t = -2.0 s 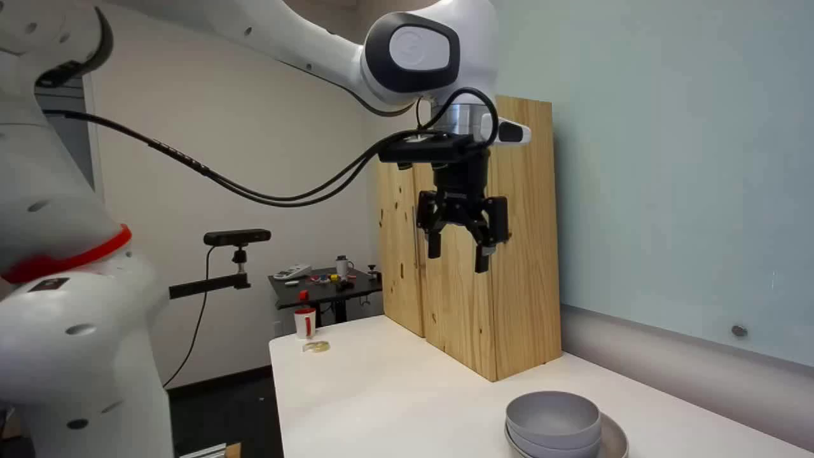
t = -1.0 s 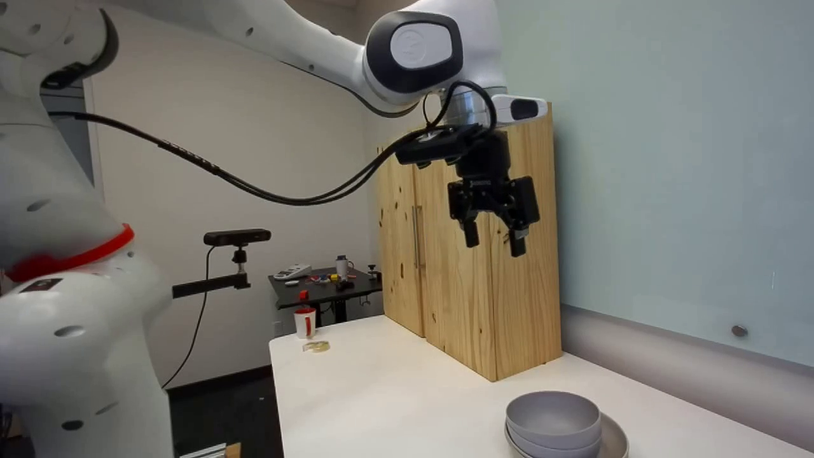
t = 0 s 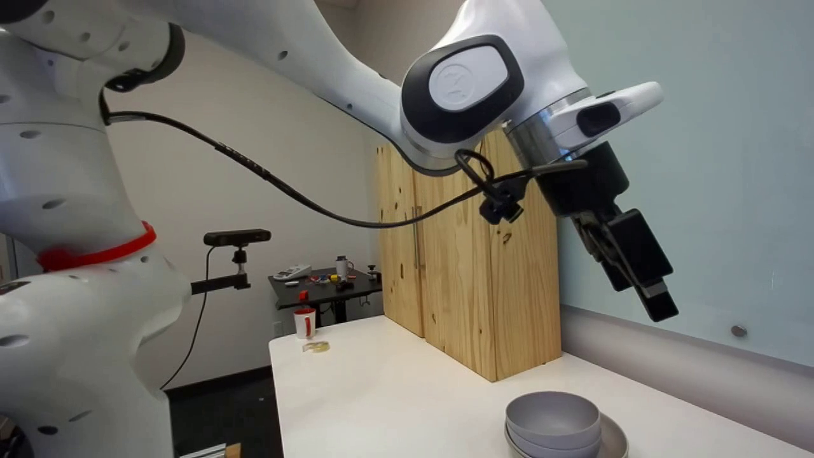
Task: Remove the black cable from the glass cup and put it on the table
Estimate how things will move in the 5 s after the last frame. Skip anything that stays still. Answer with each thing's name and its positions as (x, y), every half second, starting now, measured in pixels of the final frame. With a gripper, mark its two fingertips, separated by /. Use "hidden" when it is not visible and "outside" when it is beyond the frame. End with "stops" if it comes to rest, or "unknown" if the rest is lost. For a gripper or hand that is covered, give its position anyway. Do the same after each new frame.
gripper: (668, 313)/(628, 288) (644, 407)/(633, 363) outside/(684, 426) outside/(675, 411) (661, 446)/(640, 385) outside/(663, 436) outside outside/(658, 451) outside/(659, 435) outside/(665, 446) outside

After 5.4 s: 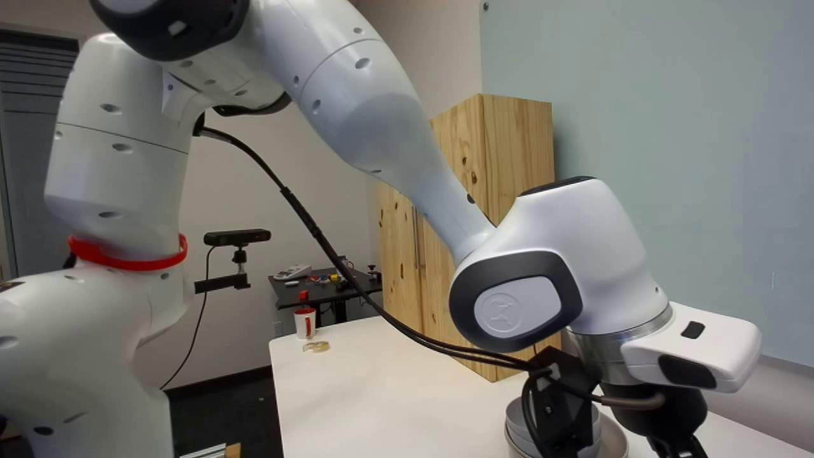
black cable: hidden hidden hidden hidden (682, 455) (664, 430) (633, 366) (527, 333) (486, 366) (450, 404) (413, 441)
gripper: outside outside outside outside outside (703, 408)/(698, 403) (673, 334)/(669, 330) (567, 303)/(564, 300) (482, 336)/(480, 334) (464, 390)/(462, 387) (442, 431)/(440, 427)

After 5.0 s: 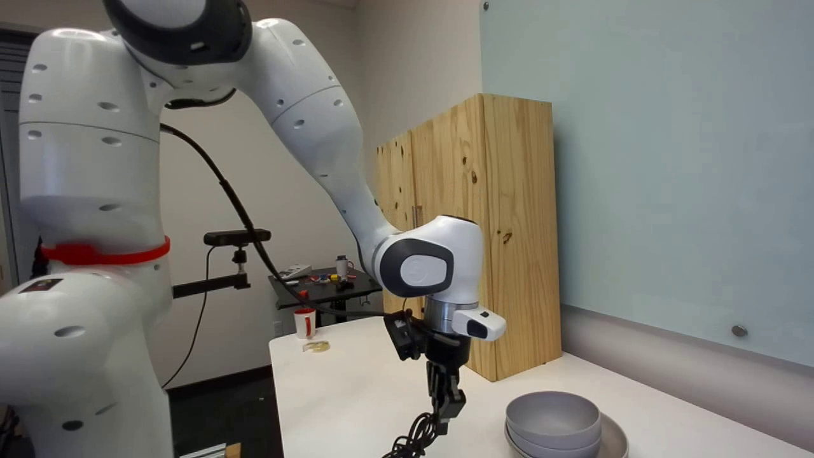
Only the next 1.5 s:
black cable: (413, 441) (416, 450) (426, 455) hidden
gripper: (442, 431)/(440, 427) (438, 448)/(437, 444) (444, 451)/(440, 442) (463, 444)/(448, 419)

